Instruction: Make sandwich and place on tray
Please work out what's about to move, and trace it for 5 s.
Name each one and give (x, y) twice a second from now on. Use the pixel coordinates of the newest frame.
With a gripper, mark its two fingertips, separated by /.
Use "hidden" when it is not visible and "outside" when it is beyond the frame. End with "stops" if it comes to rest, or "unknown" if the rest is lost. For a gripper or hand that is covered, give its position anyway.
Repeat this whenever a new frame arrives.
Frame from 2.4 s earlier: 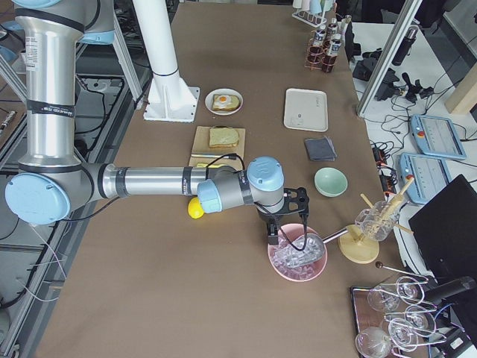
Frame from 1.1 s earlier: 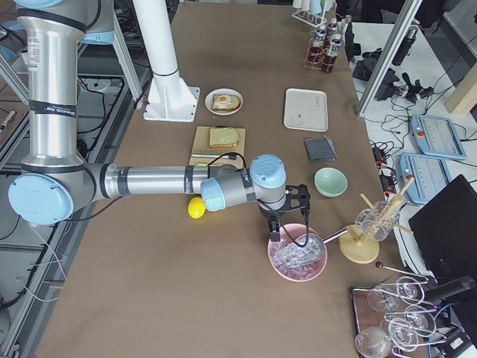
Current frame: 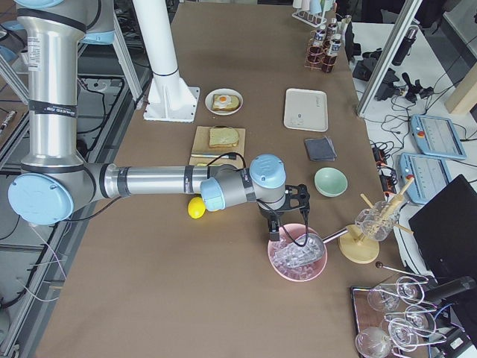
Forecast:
robot's left gripper: outside outside outside outside outside outside outside outside outside (277, 2)/(279, 7) (272, 15)/(274, 19)
robot's right gripper: (273, 211)/(275, 236) (273, 211)/(276, 236) (274, 210)/(276, 235) (274, 210)/(276, 235) (274, 210)/(276, 235) (274, 209)/(277, 234) (277, 205)/(280, 230) (281, 198)/(285, 223) (287, 172)/(292, 194) (285, 149)/(287, 169) (269, 130)/(268, 149)

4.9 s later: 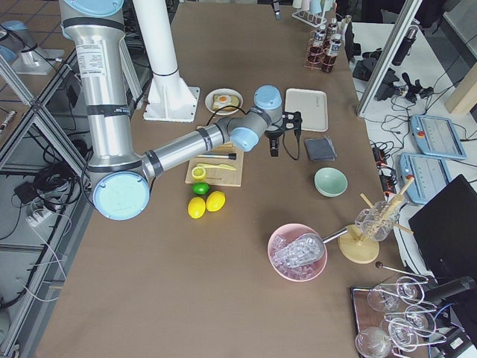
plain bread slice: (224, 137) (224, 137) (224, 137) (224, 137) (224, 137) (224, 136) (225, 136) (225, 135) (235, 119) (241, 106) (234, 103)
robot's left gripper: (274, 12)/(276, 16) (268, 23)/(270, 28) (262, 33)/(264, 37) stops
robot's right gripper: (275, 134)/(275, 154) (252, 125)/(252, 143) (234, 125)/(236, 142) (225, 128)/(227, 144) (222, 131)/(223, 146) (222, 136)/(224, 148) (223, 141)/(224, 145) (227, 138)/(227, 139) (235, 125)/(235, 126) (237, 108)/(237, 109) (226, 99)/(226, 99)

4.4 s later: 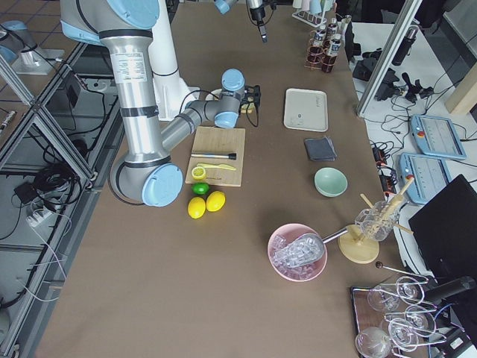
plain bread slice: (242, 106) (235, 104) (228, 102) (225, 100) (225, 100) (226, 98) (226, 97) (226, 96) (226, 96) (227, 95) (229, 94)
robot's left gripper: (262, 34)/(263, 39) (262, 34)/(264, 39) (262, 34)/(264, 40) (262, 35)/(264, 40) (262, 35)/(264, 40) (260, 42)/(262, 46) (246, 60)/(249, 64) (230, 75)/(231, 79) (226, 84)/(227, 87) (225, 88)/(225, 90) (225, 91)/(225, 91)
robot's right gripper: (239, 111)/(239, 111) (228, 100)/(228, 101) (224, 99)/(224, 100) (226, 102)/(226, 102) (228, 96)/(228, 105) (237, 92)/(237, 108) (252, 99)/(251, 116) (260, 102)/(258, 120) (262, 103)/(260, 121) stops

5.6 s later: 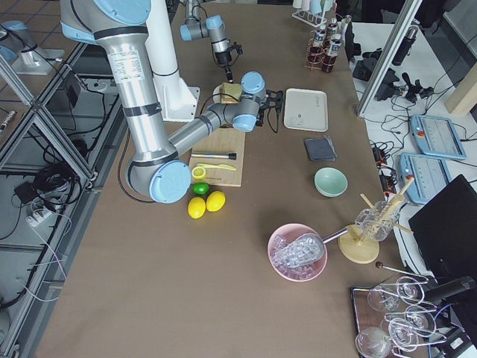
plain bread slice: (232, 92) (260, 92) (288, 92) (304, 95) (310, 100) stops
round white plate: (230, 96) (258, 97) (285, 97) (301, 100) (308, 105) stops
bread slice with fried egg: (231, 97) (259, 97) (287, 98) (302, 101) (308, 106) stops
robot's left gripper: (230, 84)/(230, 84) (252, 81)/(252, 81) (282, 83)/(282, 83) (296, 92)/(296, 93) (297, 95)/(297, 95) (295, 88)/(303, 89) (287, 71)/(296, 73) (274, 44)/(279, 49) (278, 14)/(278, 22) outside outside
robot's right gripper: (263, 105)/(261, 123) (257, 104)/(255, 122) (254, 105)/(251, 124) (255, 106)/(253, 125) (257, 109)/(255, 127) (258, 108)/(256, 127) (260, 109)/(257, 128) (267, 127)/(267, 146) (274, 164)/(280, 183) (276, 202)/(285, 224) (267, 223)/(273, 250)

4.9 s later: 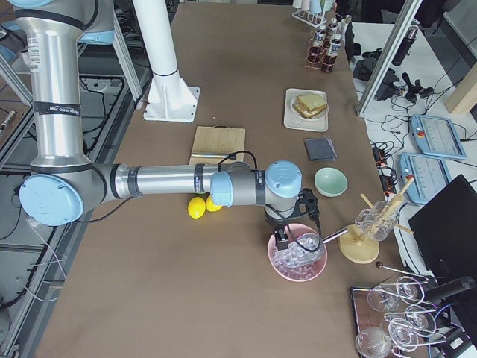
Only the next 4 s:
robot's right gripper: (271, 219)/(278, 245) (264, 227)/(268, 254) (275, 214)/(279, 241) (271, 219)/(274, 246) (265, 224)/(268, 251) stops

